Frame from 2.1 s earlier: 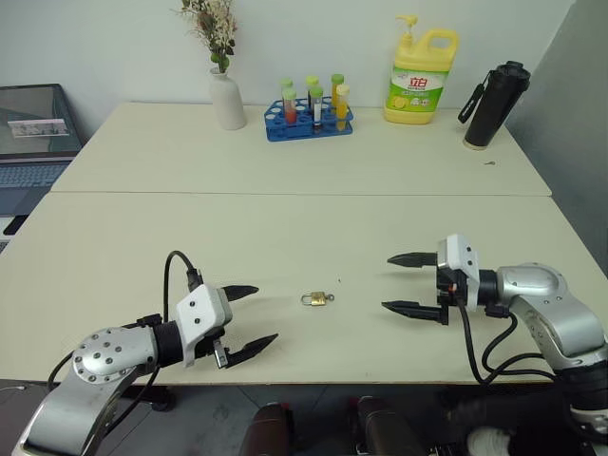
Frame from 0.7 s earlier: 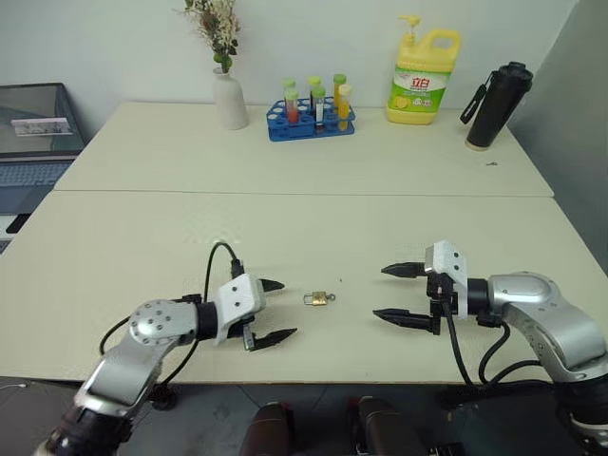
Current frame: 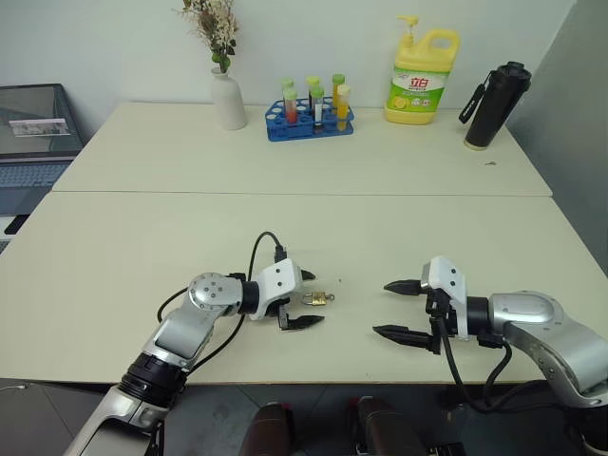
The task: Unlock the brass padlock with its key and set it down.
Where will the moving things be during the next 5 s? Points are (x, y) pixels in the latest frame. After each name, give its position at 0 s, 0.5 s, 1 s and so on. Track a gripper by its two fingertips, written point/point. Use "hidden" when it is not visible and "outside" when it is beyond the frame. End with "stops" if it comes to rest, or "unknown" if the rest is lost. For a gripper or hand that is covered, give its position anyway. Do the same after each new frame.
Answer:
brass padlock: (314, 298) (319, 303) (324, 291) (332, 265) (340, 262) (337, 263) (334, 263) stops
small silver key: (330, 297) (333, 303) (339, 289) (349, 265) (357, 263) (354, 263) (351, 263) stops
left gripper: (315, 276)/(325, 317) (327, 297)/(330, 311) (332, 283)/(333, 298) (344, 256)/(339, 271) (351, 254)/(348, 267) (349, 254)/(344, 268) (346, 255)/(341, 269) (343, 255)/(340, 269) stops
right gripper: (383, 287)/(372, 328) (387, 282)/(374, 323) (387, 275)/(375, 315) (379, 258)/(364, 296) (360, 250)/(349, 282) (354, 256)/(348, 274) (348, 262)/(348, 265) (346, 263)/(346, 264) (344, 263)/(343, 261) (341, 257)/(339, 263) (339, 250)/(334, 265)

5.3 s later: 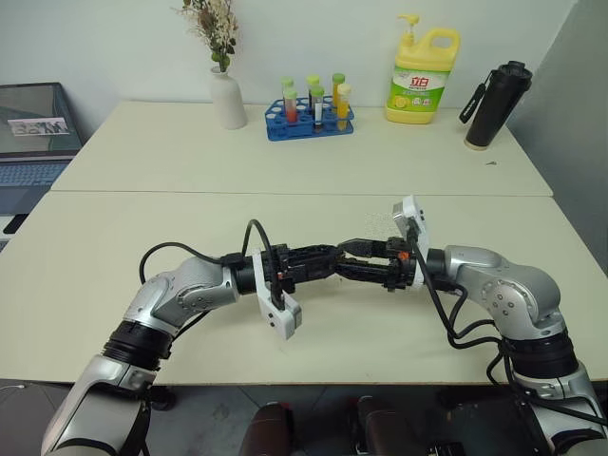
brass padlock: (332, 260) (334, 253) (336, 245) (336, 244) (333, 245) (333, 245) (334, 245) (336, 244) (338, 245) (349, 266) (346, 275)
left gripper: (342, 251)/(338, 267) (341, 255)/(338, 280) (340, 259)/(338, 297) (318, 213)/(323, 234) (319, 230)/(318, 237) (331, 238)/(326, 245) (332, 244)/(328, 248) (332, 237)/(330, 241) (322, 239)/(322, 242) (295, 264)/(293, 307) (296, 268)/(296, 320)
right gripper: (337, 246)/(332, 266) (336, 245)/(333, 257) (338, 240)/(336, 249) (338, 240)/(337, 247) (336, 241)/(334, 249) (335, 241)/(333, 249) (336, 241)/(334, 250) (336, 242)/(334, 250) (339, 244)/(337, 251) (350, 265)/(349, 271) (348, 275)/(346, 281)

